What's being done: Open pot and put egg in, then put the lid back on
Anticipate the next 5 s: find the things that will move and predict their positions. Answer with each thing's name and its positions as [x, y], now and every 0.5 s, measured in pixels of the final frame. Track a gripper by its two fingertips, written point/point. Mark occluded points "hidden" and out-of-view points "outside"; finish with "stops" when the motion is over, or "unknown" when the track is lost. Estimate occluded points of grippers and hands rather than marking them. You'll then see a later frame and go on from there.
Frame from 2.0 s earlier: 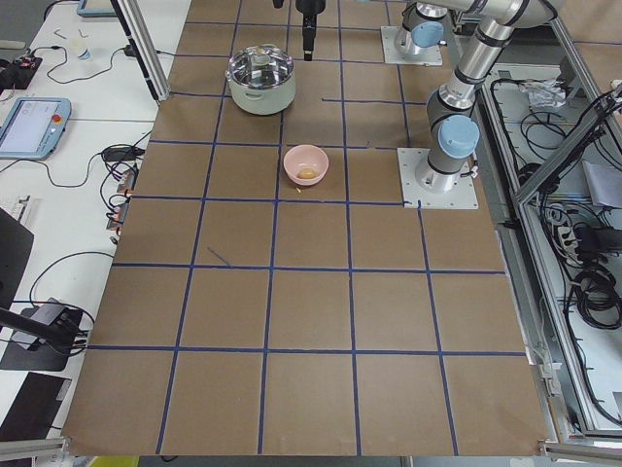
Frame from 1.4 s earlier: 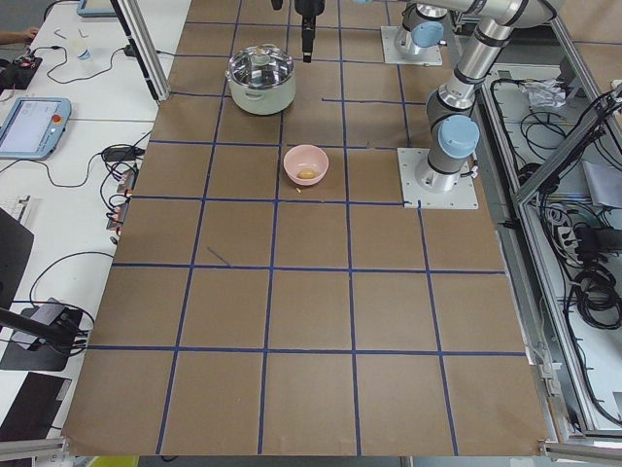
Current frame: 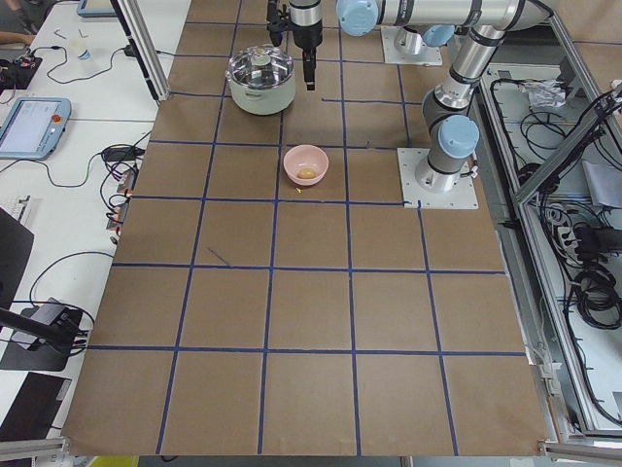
glass pot lid: [260, 64] [260, 64] [260, 64] [260, 64] [261, 63] [264, 46] [267, 30] [270, 14] [278, 9] [285, 5] [292, 0]
robot's left gripper: [312, 90]/[312, 70] [310, 124]/[309, 104] [313, 147]/[313, 127] [312, 162]/[315, 142] [312, 172]/[314, 153] [310, 174]/[312, 155] [311, 175]/[311, 156] [310, 175]/[310, 155] [310, 176]/[310, 157] [311, 177]/[311, 159] [311, 181]/[311, 163]
robot's right gripper: [269, 31]/[272, 18] [262, 51]/[266, 39] [258, 61]/[262, 48] [256, 61]/[261, 50] [257, 64]/[262, 53] [258, 63]/[261, 57] [259, 49]/[261, 42] [267, 10]/[269, 4] outside outside outside

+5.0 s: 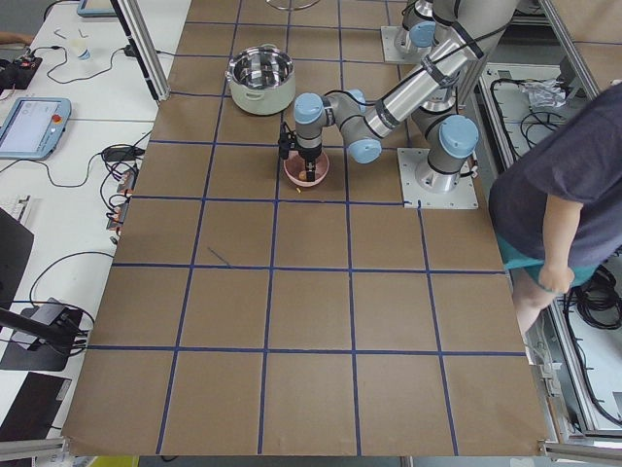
brown egg: [307, 174] [307, 174] [307, 173] [307, 172] [307, 172] [306, 171] [305, 170] [304, 170] [295, 148] [283, 119] [275, 83]
robot's left gripper: [311, 181]/[311, 163] [311, 182]/[311, 163] [311, 182]/[310, 163] [308, 179]/[307, 161] [307, 179]/[307, 163] [308, 178]/[308, 165] [309, 177]/[309, 167] [306, 176]/[306, 166] [299, 168]/[299, 157] [283, 134]/[283, 123] [278, 87]/[276, 76]

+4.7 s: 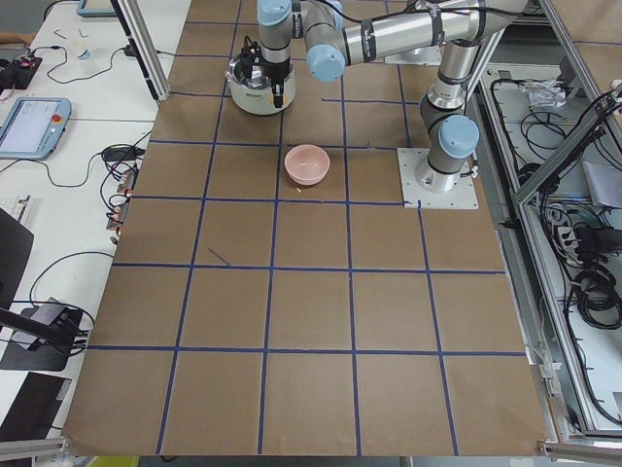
glass pot lid: hidden hidden hidden [294, 0] hidden hidden hidden [266, 37] [264, 47] [261, 60] [260, 64]
brown egg: [278, 98] [273, 68] [265, 64] [260, 72] hidden hidden hidden hidden hidden hidden hidden
robot's left gripper: [279, 109]/[278, 97] [274, 74]/[273, 64] [262, 72]/[263, 63] [256, 79]/[258, 70] [256, 83]/[259, 68] [255, 78]/[258, 60] [280, 85]/[279, 66] [300, 77]/[300, 59] [304, 69]/[304, 50] [309, 70]/[308, 52] [302, 72]/[302, 54]
robot's right gripper: outside outside outside outside outside outside [284, 10]/[285, 4] [267, 37]/[267, 30] [260, 50]/[260, 44] [260, 59]/[260, 52] [260, 61]/[260, 54]

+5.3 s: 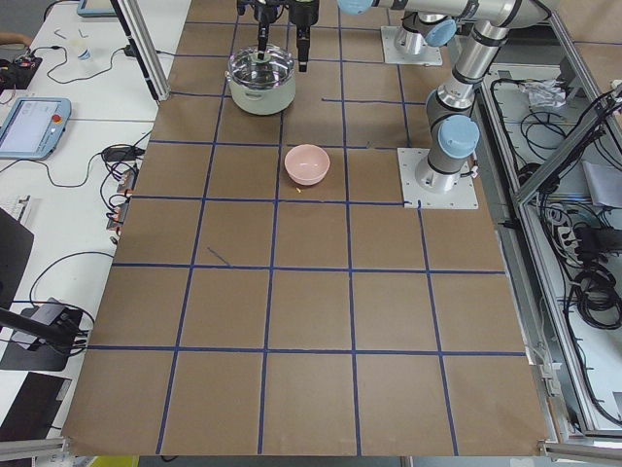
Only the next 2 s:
robot's right gripper: [260, 61]/[260, 54] [260, 61]/[260, 53] [261, 43]/[262, 33] [277, 0]/outside outside

